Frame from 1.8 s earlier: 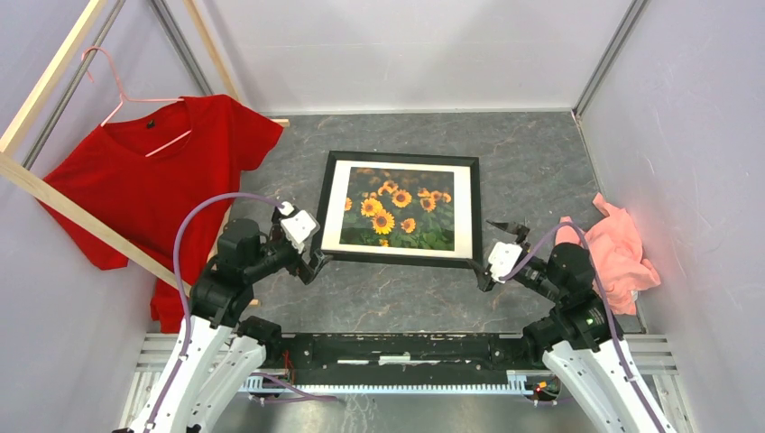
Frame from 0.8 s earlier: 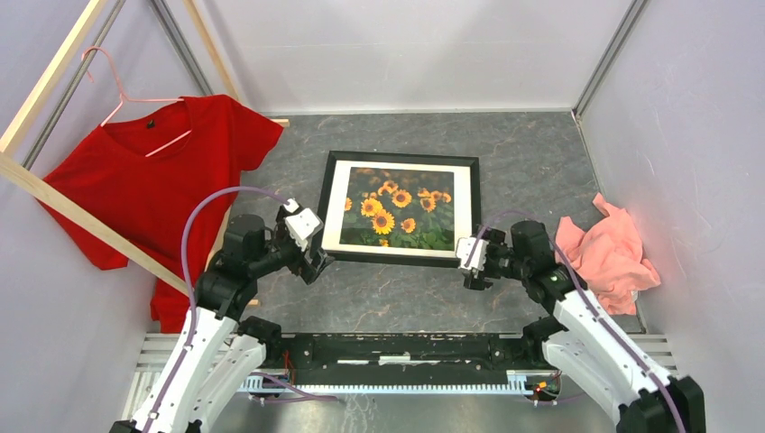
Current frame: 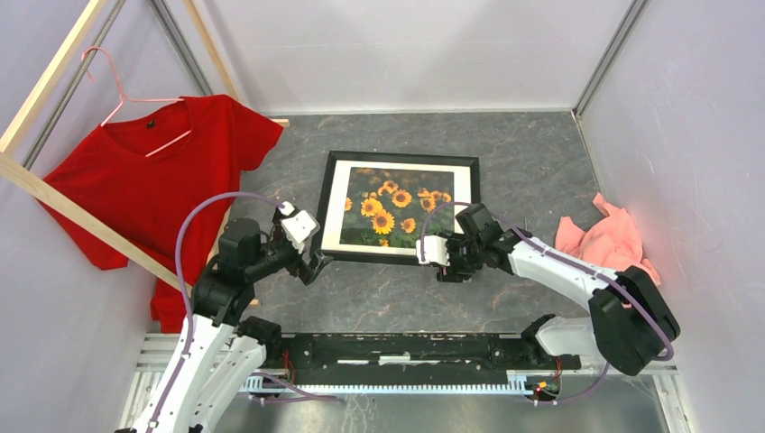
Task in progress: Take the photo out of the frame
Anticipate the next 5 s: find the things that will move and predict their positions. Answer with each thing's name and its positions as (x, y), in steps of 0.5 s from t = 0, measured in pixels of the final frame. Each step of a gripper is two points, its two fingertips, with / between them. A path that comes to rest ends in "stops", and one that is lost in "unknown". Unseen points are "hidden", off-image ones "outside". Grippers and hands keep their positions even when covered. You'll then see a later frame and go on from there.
robot's left gripper: (309, 227)/(332, 255) (308, 227)/(331, 255) (309, 228)/(332, 255) (315, 227)/(335, 255) (346, 218)/(358, 250) (359, 235)/(363, 268) (357, 236)/(362, 266) (357, 240)/(359, 251) (361, 236)/(363, 247) (366, 236)/(368, 247) (366, 226)/(371, 247)
robot's right gripper: (446, 276)/(444, 252) (446, 273)/(445, 251) (446, 269)/(446, 258) (446, 267)/(446, 260) (446, 271)/(446, 264) (444, 270)/(444, 263) (445, 267)/(444, 260) (444, 264)/(444, 257) (442, 271)/(439, 236) (445, 254)/(446, 228) (446, 241)/(446, 232)

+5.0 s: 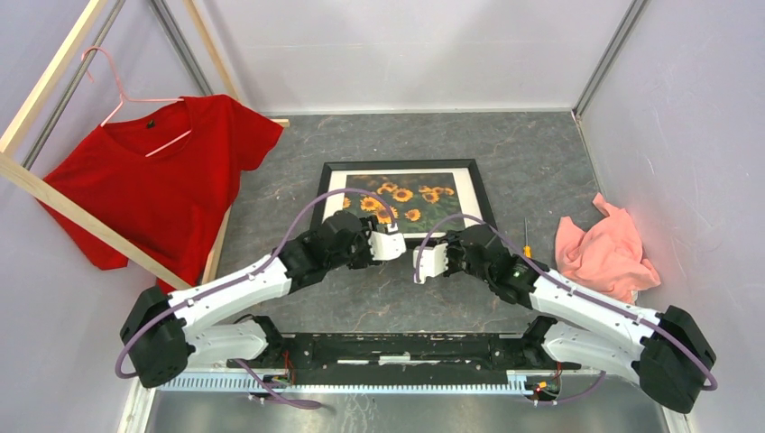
black picture frame with sunflower photo: (402, 199) (402, 187) (402, 175) (423, 147) (435, 141) (436, 148) (437, 155) (443, 155) (430, 185) (424, 199) (422, 208)
robot's left gripper: (366, 224)/(372, 247) (345, 187)/(363, 221) (322, 177)/(344, 212) (319, 177)/(342, 211) (321, 186)/(343, 220) (321, 187)/(343, 221) (322, 191)/(343, 224) (325, 205)/(345, 237) (327, 214)/(347, 244) (332, 228)/(348, 257) (333, 229)/(350, 259)
robot's right gripper: (447, 241)/(447, 232) (444, 233)/(444, 223) (423, 186)/(427, 176) (439, 150)/(445, 141) (458, 133)/(466, 127) (455, 136)/(463, 132) (465, 133)/(472, 132) (481, 133)/(487, 133) (478, 184)/(483, 185) (478, 207)/(483, 209) (479, 211)/(487, 213)

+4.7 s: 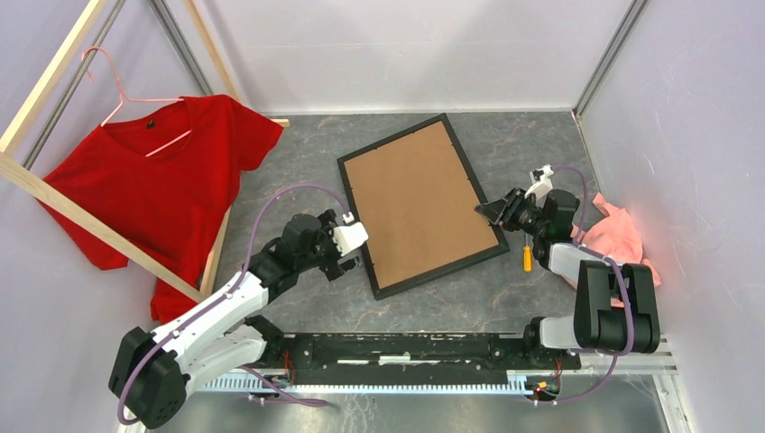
yellow-handled screwdriver: (527, 246) (527, 246) (527, 246) (527, 246) (527, 245) (521, 233) (513, 221) (481, 206) (462, 208) (482, 213) hidden
robot's left gripper: (333, 228)/(350, 258) (334, 229)/(350, 259) (333, 229)/(350, 259) (331, 226)/(349, 256) (331, 228)/(349, 258) (331, 227)/(348, 257) (340, 204)/(358, 234) (388, 166)/(407, 192) (408, 193)/(428, 204) (417, 203)/(436, 209) (406, 194)/(425, 197)
robot's right gripper: (479, 207)/(484, 209) (479, 214)/(492, 217) (502, 187)/(529, 184) (514, 235)/(534, 230) (518, 248)/(532, 245) (525, 246)/(525, 246) (511, 211)/(511, 211) (471, 203)/(471, 203) (466, 214)/(466, 214) (458, 217)/(458, 217) (485, 197)/(497, 184)

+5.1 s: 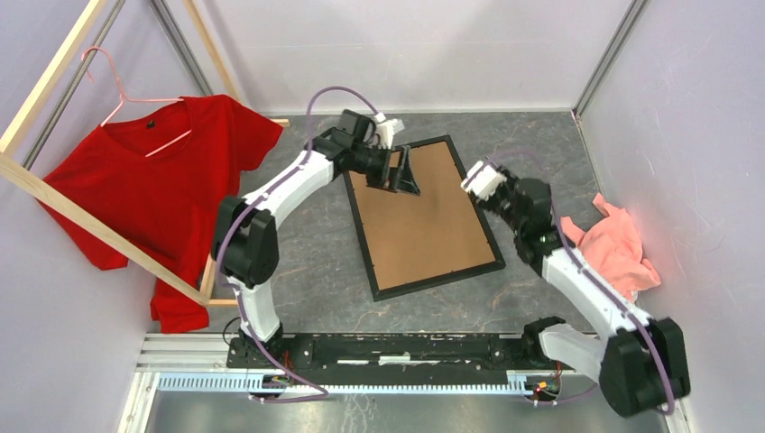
yellow-handled screwdriver: hidden (506, 175) (505, 174) (503, 172) (499, 172) (460, 185) (415, 215) (410, 225) stops
robot's left gripper: (399, 190)/(419, 193) (364, 190)/(383, 201) (348, 201)/(366, 212) (347, 201)/(364, 211) (347, 203)/(364, 213) (348, 189)/(362, 206) (356, 174)/(362, 206) (383, 208)/(380, 244) (391, 218)/(389, 242) (395, 215)/(395, 237) (395, 224)/(395, 228)
robot's right gripper: (488, 189)/(502, 174) (502, 159)/(520, 143) (509, 180)/(523, 167) (515, 193)/(525, 183) (517, 190)/(517, 190) (484, 178)/(484, 178) (441, 229)/(441, 228) (433, 239)/(433, 238) stops

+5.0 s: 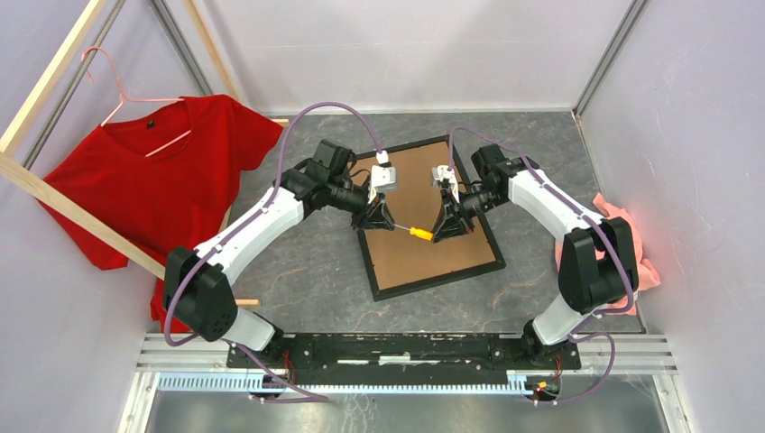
yellow-handled screwdriver: (408, 230) (416, 218) (424, 207) (434, 194) (436, 196) (438, 198) (439, 201) (439, 199) (440, 202) (439, 205) (439, 209)
robot's left gripper: (395, 224)/(395, 228) (394, 227)/(394, 227) (403, 205)/(403, 205) (410, 195)/(410, 195) (411, 195)/(411, 195) (414, 198)/(414, 198) (413, 202)/(413, 202) (412, 201)/(412, 201) (414, 204)/(414, 204) stops
robot's right gripper: (432, 236)/(431, 235) (434, 246)/(430, 225) (442, 225)/(444, 200) (425, 210)/(427, 188) (428, 212)/(430, 191) (428, 210)/(431, 191) (431, 214)/(432, 194) (431, 215)/(432, 195) (428, 217)/(429, 198) (427, 212)/(428, 201) (426, 208)/(427, 205)

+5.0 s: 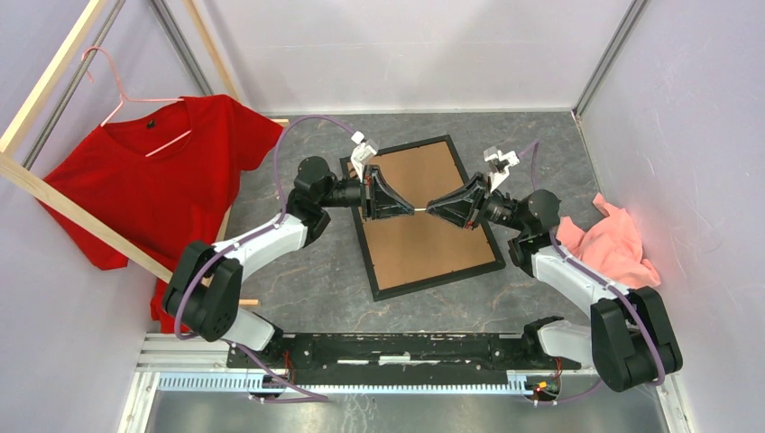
yellow-handled screwdriver: (439, 209) (432, 210) (450, 198) (465, 191) (460, 198) (446, 205) (432, 211) (415, 227) (408, 232) (404, 237) (398, 236)
robot's left gripper: (414, 208)/(414, 209) (370, 157)/(383, 174) (325, 177)/(352, 191) (332, 200)/(357, 211) (340, 203)/(363, 212) (349, 201)/(360, 205) (356, 191)/(364, 193) (357, 183)/(370, 185) (356, 195)/(371, 199) (360, 205)/(373, 209) (362, 212)/(372, 215)
robot's right gripper: (426, 208)/(427, 205) (430, 210)/(431, 207) (451, 195)/(454, 192) (466, 189)/(469, 186) (461, 196)/(463, 194) (457, 201)/(460, 201) (435, 206)/(437, 205) (415, 224)/(417, 224) (408, 228)/(410, 229) (404, 233)/(406, 233) (399, 232)/(401, 233)

